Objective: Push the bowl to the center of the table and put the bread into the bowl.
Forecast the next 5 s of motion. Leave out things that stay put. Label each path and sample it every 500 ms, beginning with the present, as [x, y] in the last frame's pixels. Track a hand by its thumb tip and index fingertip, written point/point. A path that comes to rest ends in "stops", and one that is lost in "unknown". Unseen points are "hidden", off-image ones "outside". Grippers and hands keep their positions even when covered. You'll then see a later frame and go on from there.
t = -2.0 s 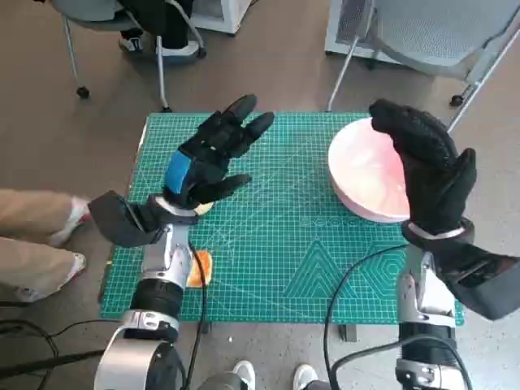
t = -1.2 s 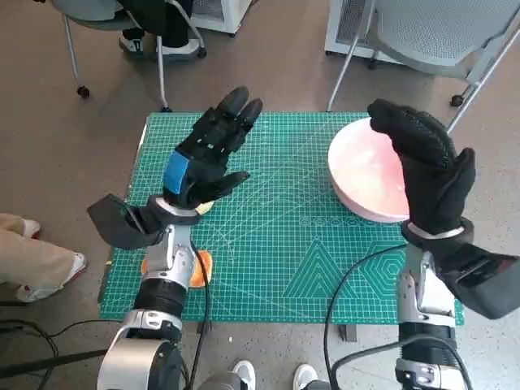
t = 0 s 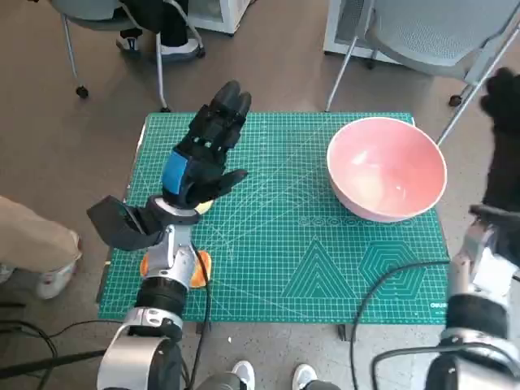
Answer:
pink bowl: [387, 170] [387, 170] [387, 170] [387, 170] [383, 169] [369, 168] [348, 168] [329, 168] [317, 168] [307, 169] [296, 170]
left robot hand: [245, 172]/[248, 95] [245, 172]/[248, 95] [244, 172]/[247, 94] [241, 171]/[243, 93] [238, 171]/[239, 93] [235, 171]/[237, 94] stops
right robot hand: [518, 108]/[500, 72] [518, 121]/[502, 92] [518, 133]/[497, 112] [518, 138]/[482, 128] [511, 139]/[470, 135] [488, 141]/[448, 139] [459, 140]/[422, 140] [433, 140]/[398, 141] [419, 140]/[385, 142] [407, 138]/[374, 139] [394, 135]/[362, 137]

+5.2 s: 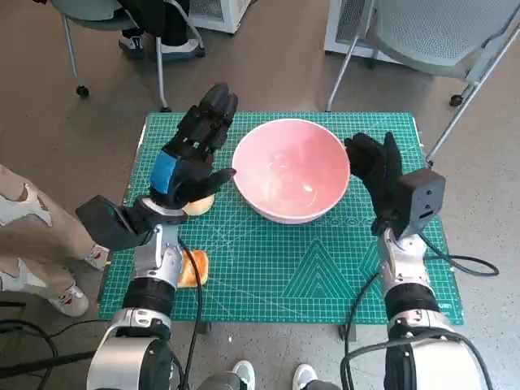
left robot hand: [234, 171]/[235, 96] [235, 172]/[236, 97] [234, 172]/[236, 98] [226, 168]/[227, 91] [212, 177]/[214, 96] [173, 218]/[188, 127] [165, 242]/[187, 161] [157, 266]/[186, 196] [155, 282]/[187, 220] [159, 285]/[191, 230] [163, 289]/[194, 240]
right robot hand: [389, 134]/[357, 136] [385, 132]/[353, 132] [400, 123]/[365, 120] [430, 106]/[372, 85] [414, 123]/[341, 93] [416, 122]/[340, 91] [411, 123]/[336, 93] [407, 124]/[331, 95] [404, 126]/[329, 97] stops

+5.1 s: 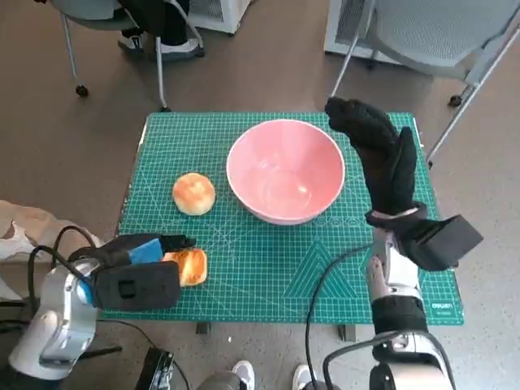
left robot hand: [164, 289]/[195, 242] [166, 289]/[193, 252] [167, 288]/[191, 259] [167, 287]/[192, 260] [166, 280]/[190, 259] [167, 266]/[190, 248] [169, 251]/[189, 234] [172, 245]/[193, 230] [164, 265]/[197, 225] [159, 283]/[195, 220] [164, 286]/[194, 223]
right robot hand: [406, 129]/[330, 101] [408, 128]/[330, 100] [407, 128]/[330, 101] [406, 130]/[329, 102] [406, 131]/[329, 103] [404, 132]/[328, 104] [402, 134]/[326, 106] [403, 137]/[328, 109] [403, 140]/[328, 111] stops

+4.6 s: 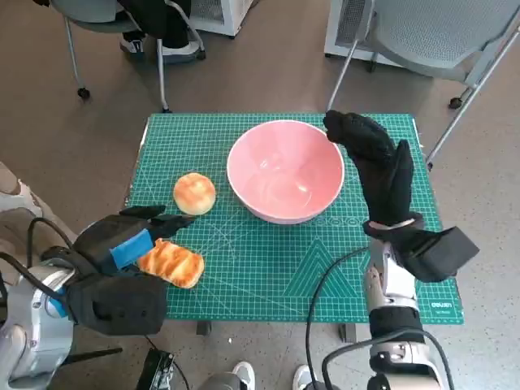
long ridged bread: [171, 262] [171, 262] [171, 262] [172, 261] [170, 259] [168, 255] [165, 237] [210, 187] [255, 156] [271, 165] [286, 174]
left robot hand: [158, 286]/[194, 219] [165, 286]/[195, 224] [171, 285]/[201, 231] [177, 284]/[204, 231] [176, 279]/[202, 240] [170, 274]/[200, 244] [164, 260]/[199, 224] [210, 213]/[248, 170] [254, 181]/[292, 134] [268, 185]/[304, 133] [282, 189]/[317, 132]
right robot hand: [404, 142]/[328, 114] [402, 141]/[327, 115] [402, 142]/[327, 115] [404, 144]/[328, 116] [404, 146]/[329, 118] [403, 146]/[328, 119] [403, 145]/[328, 120] [401, 146]/[327, 121] [405, 147]/[330, 122] [415, 149]/[340, 121] [425, 150]/[349, 121]

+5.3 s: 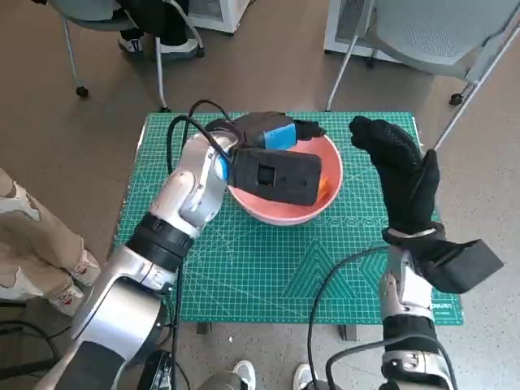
left robot hand: [291, 191]/[324, 132] [257, 177]/[292, 98] [208, 183]/[233, 97] [182, 196]/[205, 123] [188, 203]/[210, 140] [201, 209]/[217, 151] [202, 212]/[216, 157] [201, 218]/[212, 166] [198, 215]/[207, 171] [196, 209]/[205, 167] [199, 202]/[209, 159]
right robot hand: [431, 151]/[354, 120] [427, 152]/[351, 121] [419, 151]/[344, 122] [413, 147]/[339, 120] [413, 145]/[338, 119] [415, 146]/[340, 119] [420, 146]/[344, 119] stops

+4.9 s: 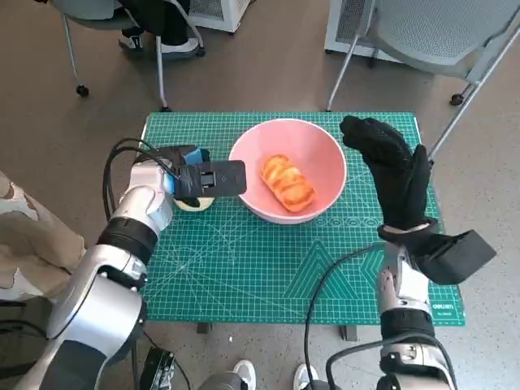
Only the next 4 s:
round bread bun: [193, 190] [197, 173] [218, 141] [247, 133] [281, 143] [299, 163] [314, 180] [314, 175] [314, 175]
left robot hand: [198, 206]/[208, 163] [202, 188]/[213, 144] [220, 160]/[236, 120] [247, 156]/[268, 119] [280, 167]/[306, 132] [289, 171]/[320, 116] [293, 158]/[328, 76] [286, 129]/[284, 31] [260, 154]/[264, 82]
right robot hand: [421, 147]/[344, 119] [422, 147]/[345, 119] [423, 146]/[346, 118] [426, 149]/[349, 121] [431, 155]/[354, 125] [440, 156]/[363, 123] [444, 155]/[368, 122] [444, 144]/[362, 108] [440, 125]/[348, 85]

